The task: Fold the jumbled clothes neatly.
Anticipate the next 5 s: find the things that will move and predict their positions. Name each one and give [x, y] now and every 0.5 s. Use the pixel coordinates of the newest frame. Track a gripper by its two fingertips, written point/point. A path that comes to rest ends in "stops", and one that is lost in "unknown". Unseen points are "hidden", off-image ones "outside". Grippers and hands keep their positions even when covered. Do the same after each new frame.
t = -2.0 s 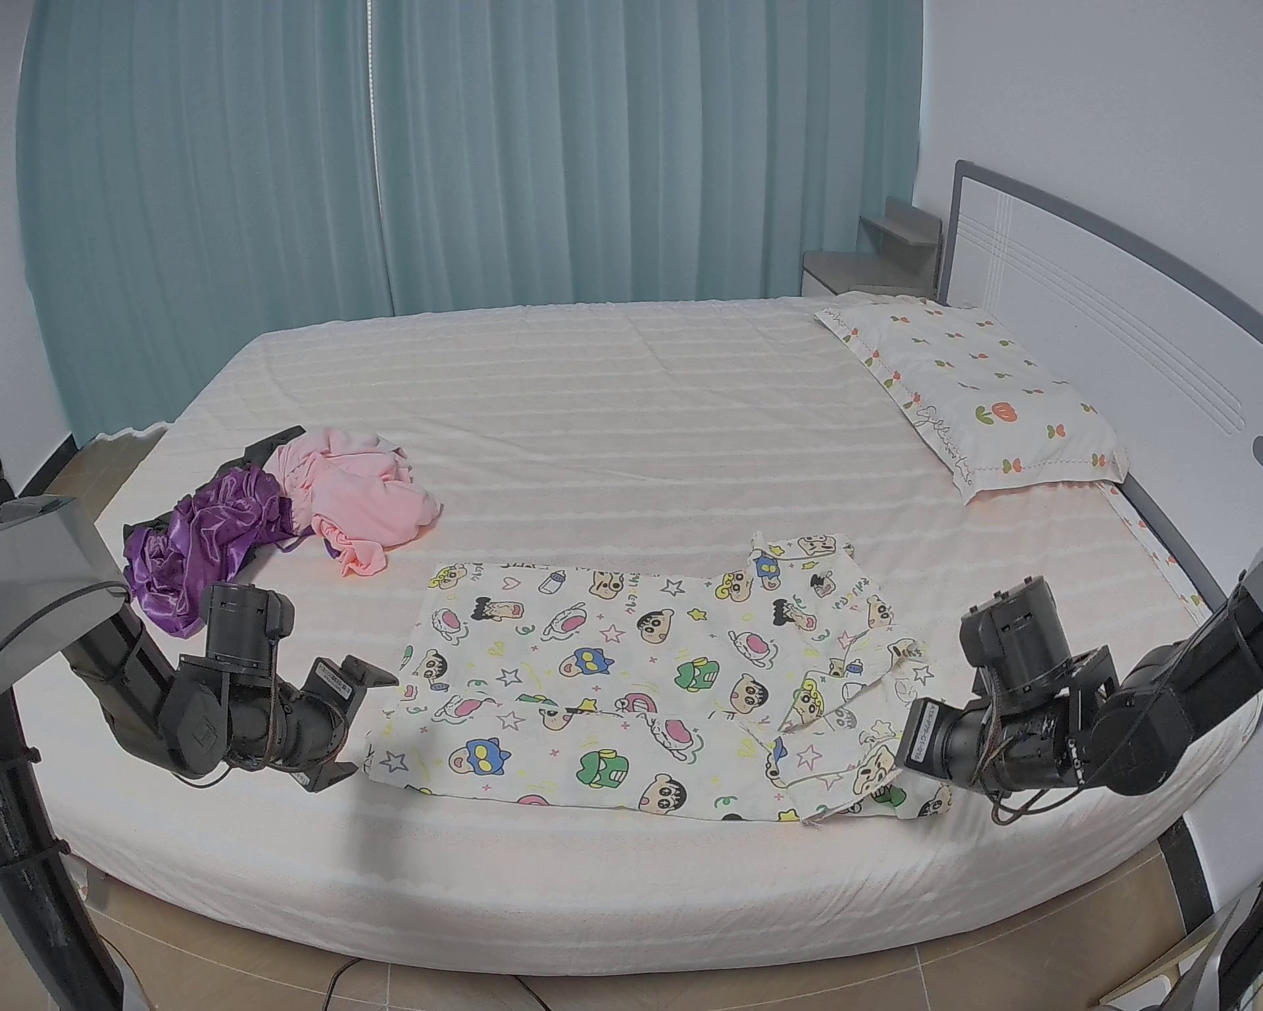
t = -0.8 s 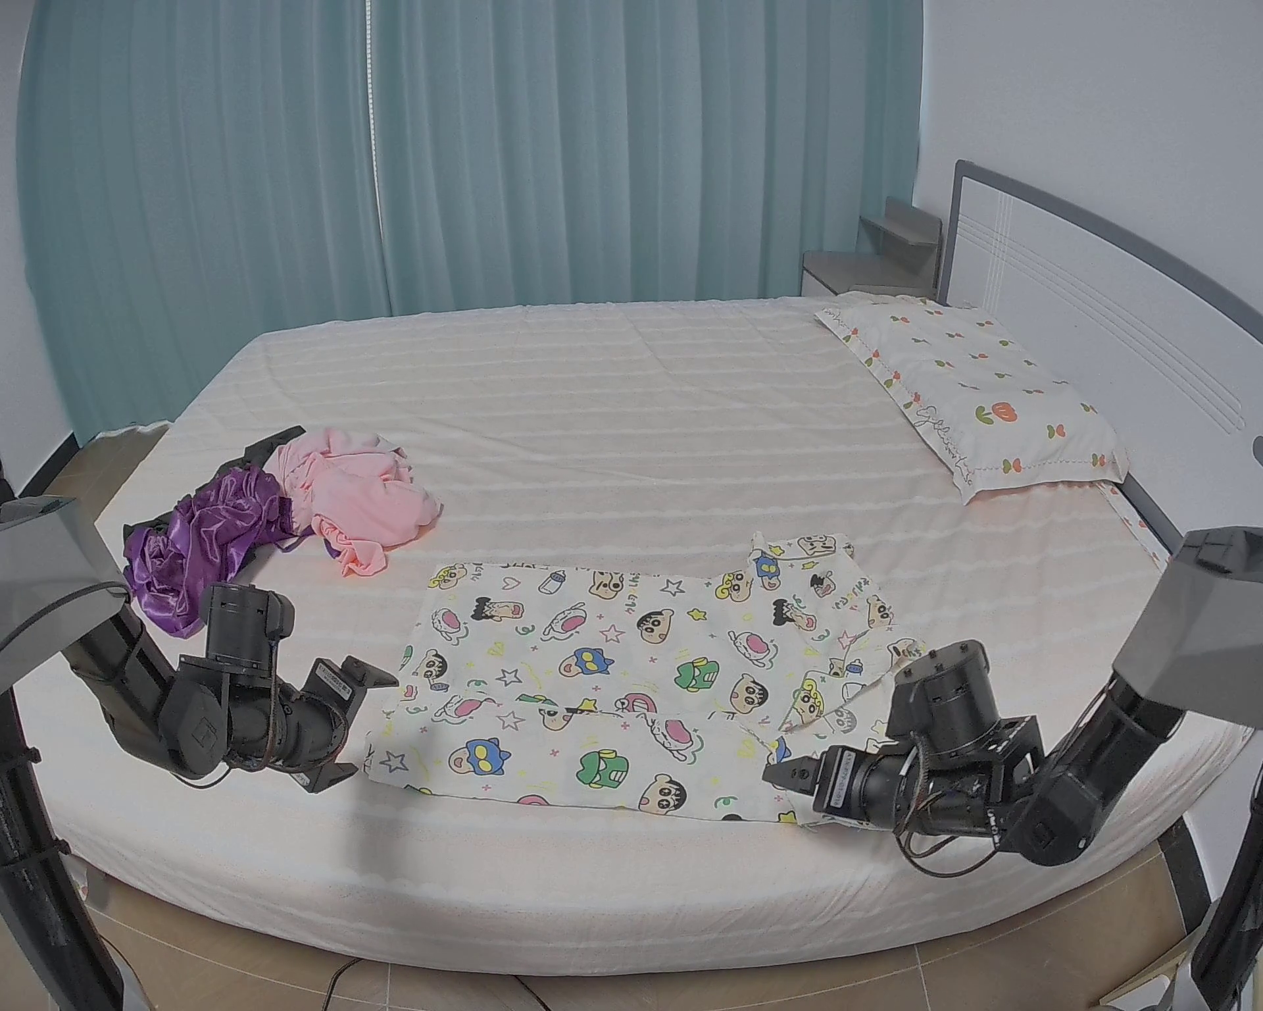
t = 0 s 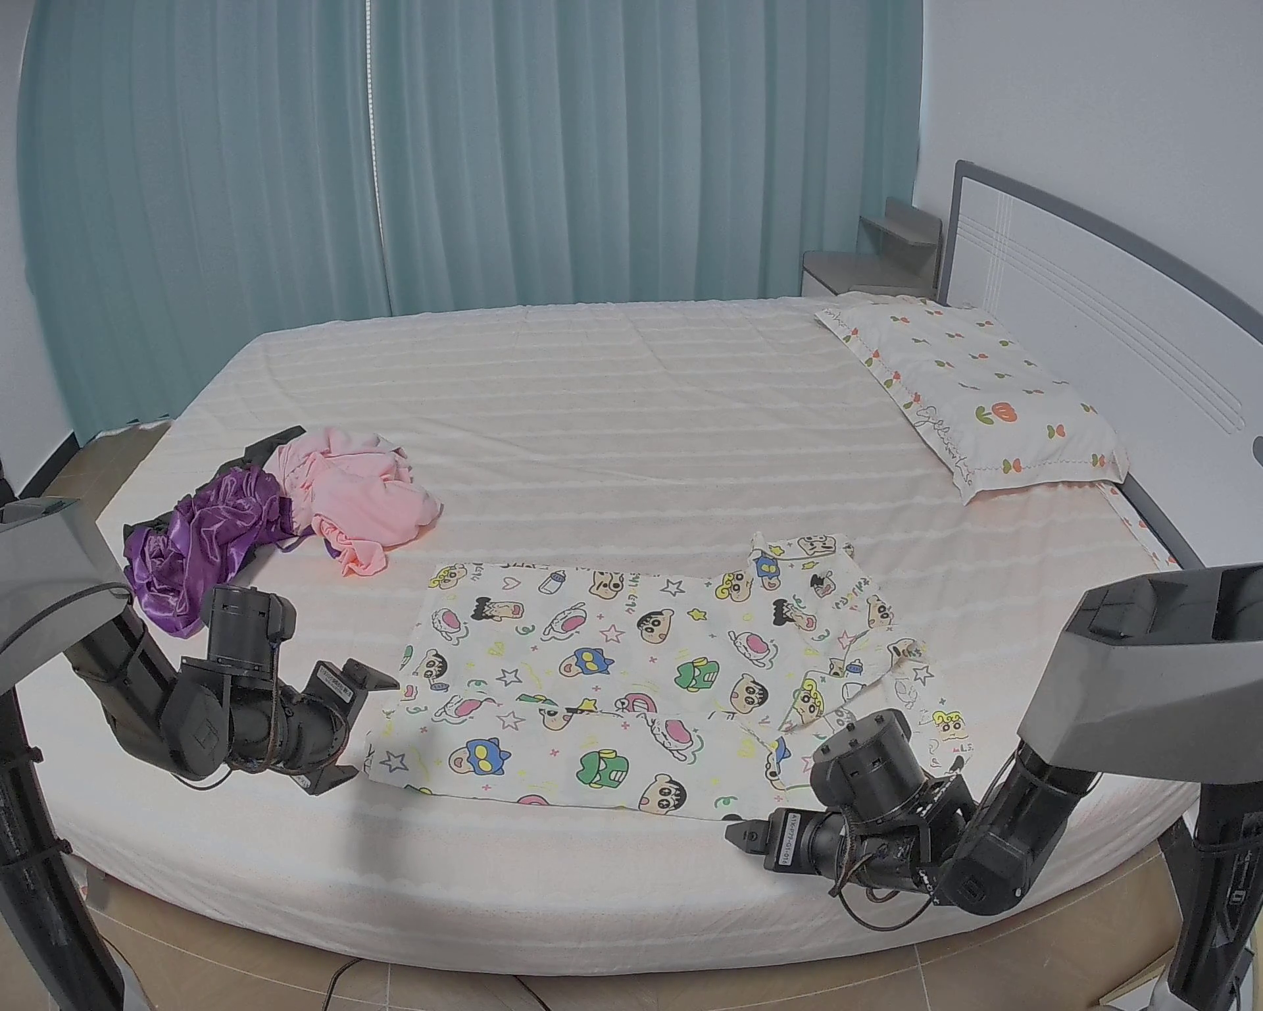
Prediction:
white cartoon-print shirt: [667, 693] [667, 693] [667, 693] [666, 702] [665, 713] [660, 736] [643, 754] [633, 782] [631, 796] stops
robot's left gripper: [356, 769]/[395, 688] [356, 769]/[395, 689] [356, 768]/[395, 688] [354, 752]/[391, 668] [351, 727]/[382, 641] [353, 731]/[385, 646] [356, 733]/[388, 647] [351, 731]/[384, 646] [316, 652]/[370, 579] [338, 641]/[393, 596] [367, 657]/[420, 618]
robot's right gripper: [733, 825]/[823, 835] [718, 785]/[805, 800] [720, 818]/[811, 825] [790, 750]/[870, 775] [847, 698]/[917, 735] [848, 696]/[919, 734] [846, 699]/[917, 736] [840, 711]/[912, 746] [828, 721]/[902, 754] [854, 725]/[926, 757] [861, 729]/[933, 760]

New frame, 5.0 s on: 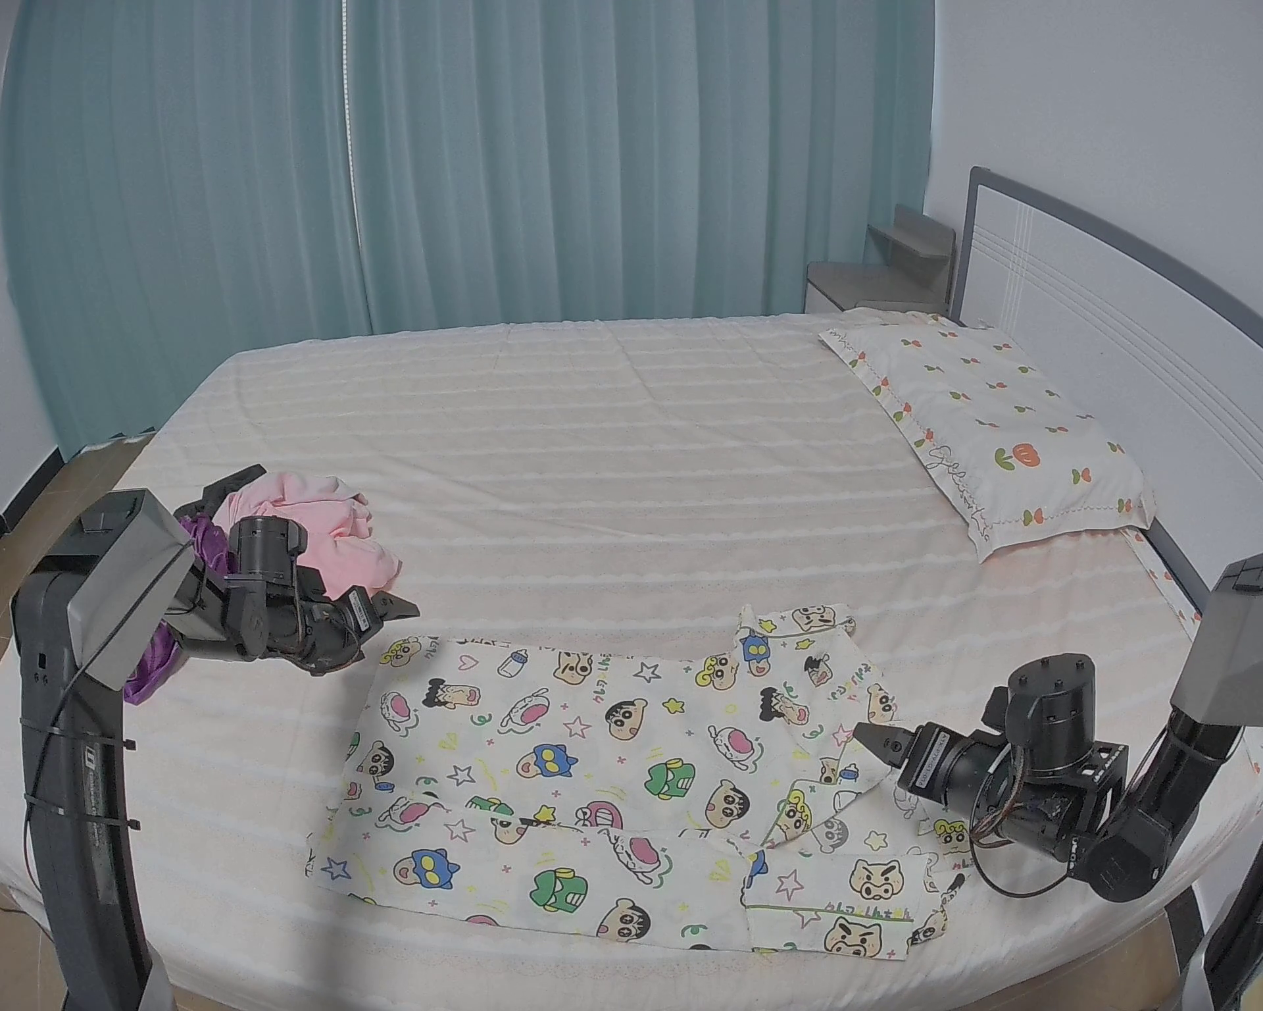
robot's left gripper: [367, 657]/[420, 618] [388, 670]/[441, 634] [414, 662]/[416, 660] [407, 644]/[409, 642] [394, 629]/[396, 627] [394, 628]/[397, 626] [391, 623]/[393, 621] [392, 602]/[395, 600] [392, 614]/[394, 612] [388, 626]/[391, 624] [375, 652]/[378, 650]
robot's right gripper: [861, 729]/[933, 760] [858, 733]/[931, 763] [861, 691]/[933, 718] [842, 626]/[912, 649] [818, 630]/[887, 648] [796, 649]/[841, 658] [832, 647]/[835, 648] [845, 633]/[847, 634] [850, 631]/[852, 632] [858, 649]/[860, 650] [873, 675]/[875, 675]

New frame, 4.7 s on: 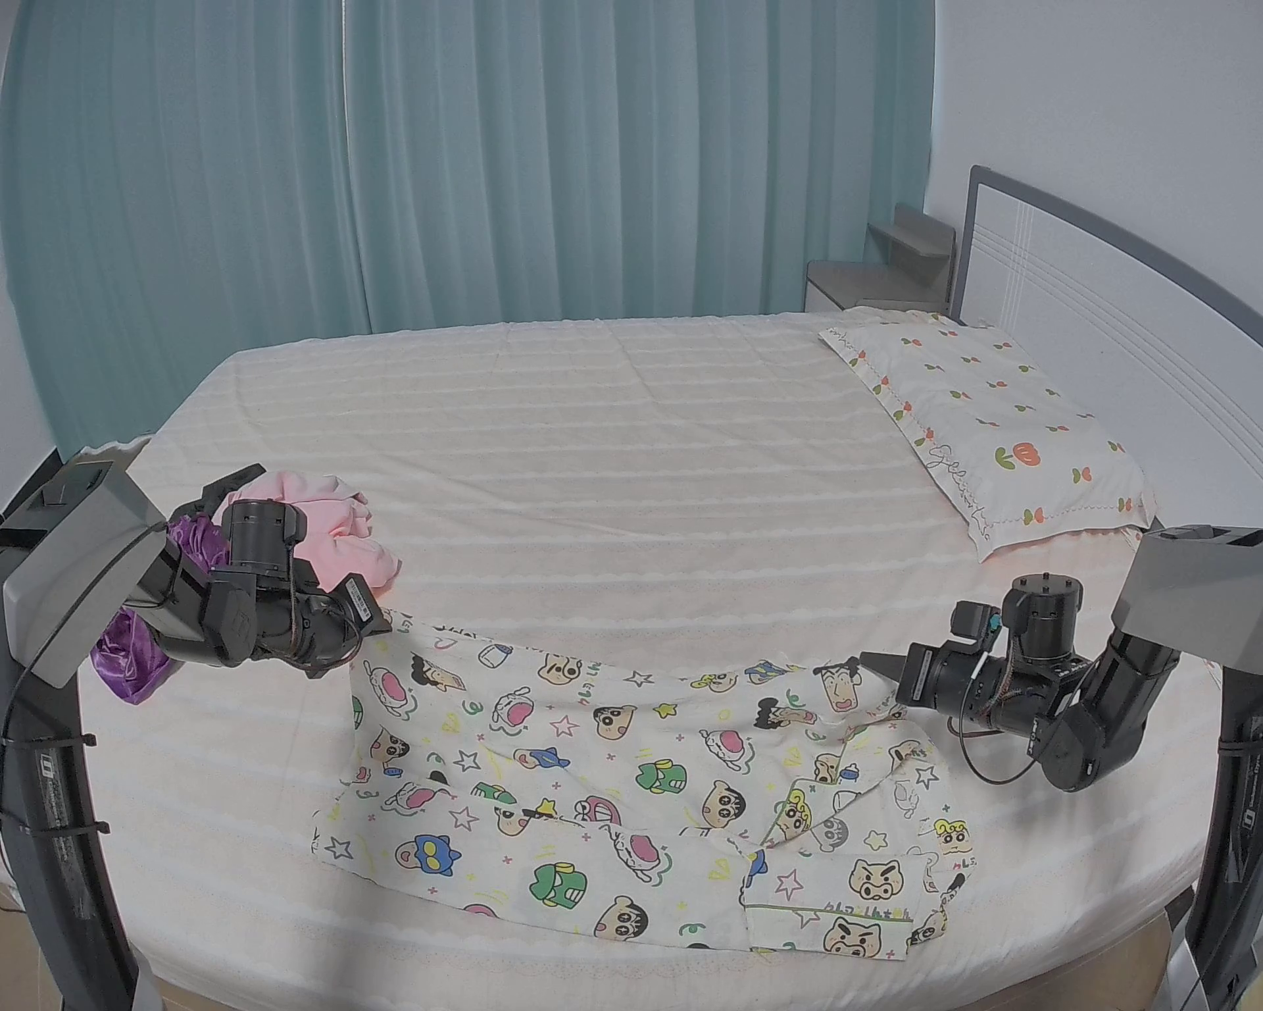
white cartoon-print shirt: [624, 798] [629, 810] [634, 823] [638, 833] stops
robot's left gripper: [383, 632]/[385, 630] [372, 663]/[374, 661] [351, 705]/[353, 702] [349, 737]/[352, 735] [327, 750]/[379, 706] [328, 743]/[374, 694] [328, 746]/[375, 697] [328, 746]/[375, 697] [323, 735]/[370, 690] [321, 750]/[374, 716] [319, 746]/[368, 705]
robot's right gripper: [865, 658]/[867, 659] [877, 700]/[879, 700] [899, 787]/[901, 787] [901, 829]/[904, 828] [883, 738]/[931, 732] [852, 728]/[901, 726] [825, 761]/[876, 755] [859, 777]/[862, 776] [892, 795]/[894, 794] [911, 808]/[913, 807] [894, 828]/[946, 815]

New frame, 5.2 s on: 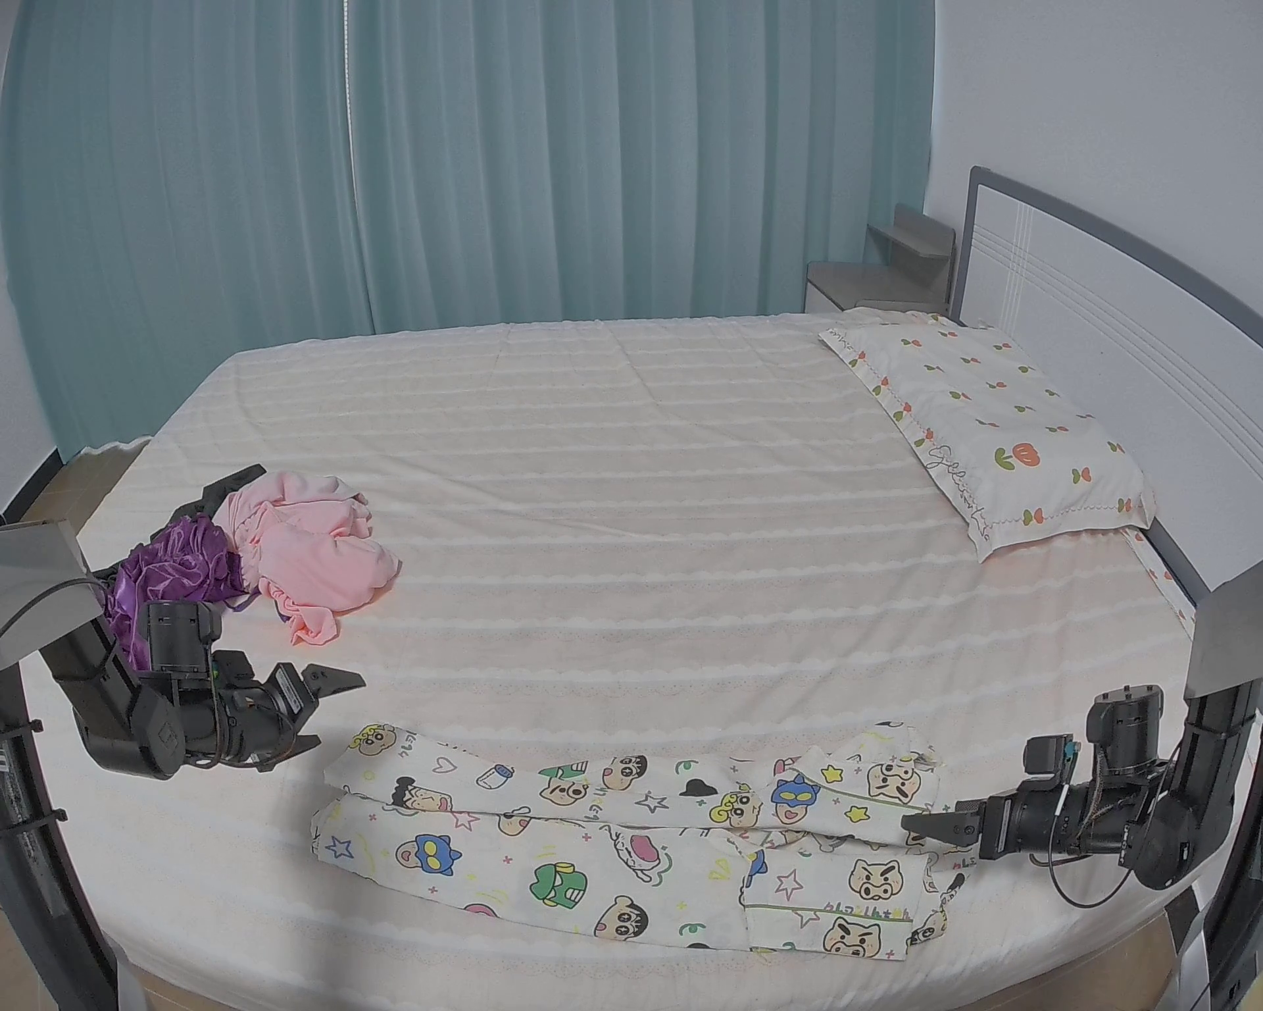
robot's left gripper: [318, 736]/[357, 676] [316, 710]/[345, 639] [320, 720]/[349, 649] stops
robot's right gripper: [908, 814]/[960, 801] [849, 728]/[911, 712] [770, 757]/[836, 741] [768, 763]/[808, 751] [776, 754]/[780, 753] [752, 739]/[760, 736] [732, 711]/[805, 694] [811, 726]/[875, 718] [819, 755]/[879, 749] [853, 758]/[857, 758] [860, 756]/[863, 756]

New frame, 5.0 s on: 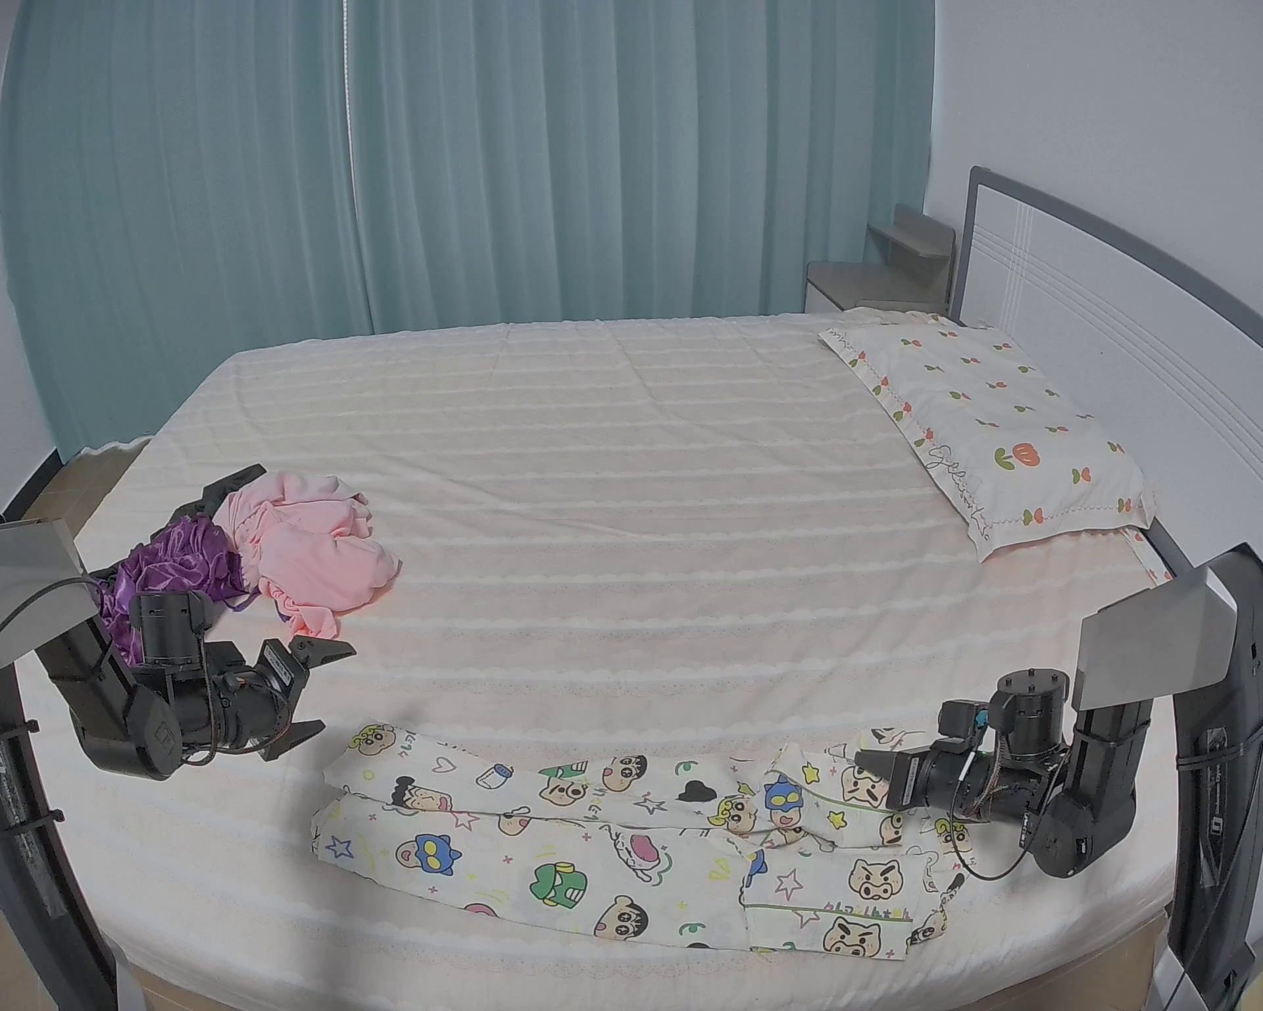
robot's left gripper: [322, 723]/[351, 653] [322, 718]/[353, 651] [353, 728]/[406, 674] [343, 739]/[404, 715] [344, 750]/[404, 730] [373, 743]/[376, 742] [373, 720]/[377, 719] [392, 667]/[395, 666] [367, 693]/[425, 663] [364, 707]/[425, 687] [374, 705]/[382, 703]
robot's right gripper: [860, 756]/[863, 756] [853, 745]/[916, 742] [880, 766]/[939, 776] [865, 819]/[923, 824] [857, 826]/[916, 828] [854, 829]/[913, 830] stops

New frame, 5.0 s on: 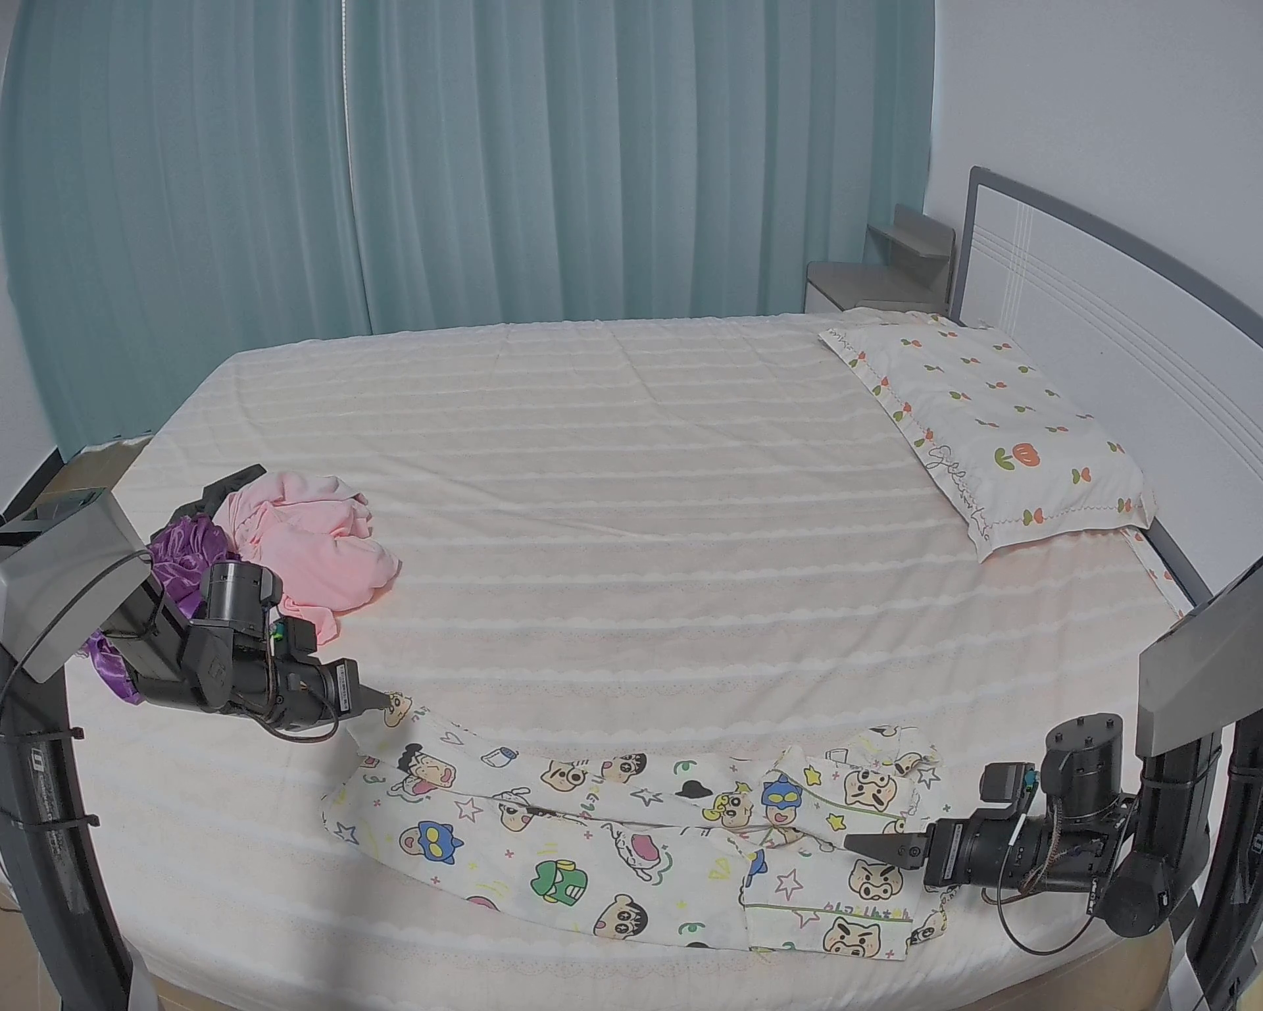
white cartoon-print shirt: [647, 833] [645, 831] [645, 833] [645, 833] [645, 833] [645, 833] [645, 821] [645, 802] [682, 794] [714, 810] [720, 829]
robot's left gripper: [374, 705]/[382, 703] [362, 682]/[365, 681] [364, 638]/[366, 637] [374, 653]/[376, 651] [349, 714]/[409, 686] [342, 720]/[403, 686] [342, 720]/[403, 686] [343, 712]/[404, 675] [343, 693]/[404, 657] [357, 698]/[419, 663] [398, 711]/[464, 688]

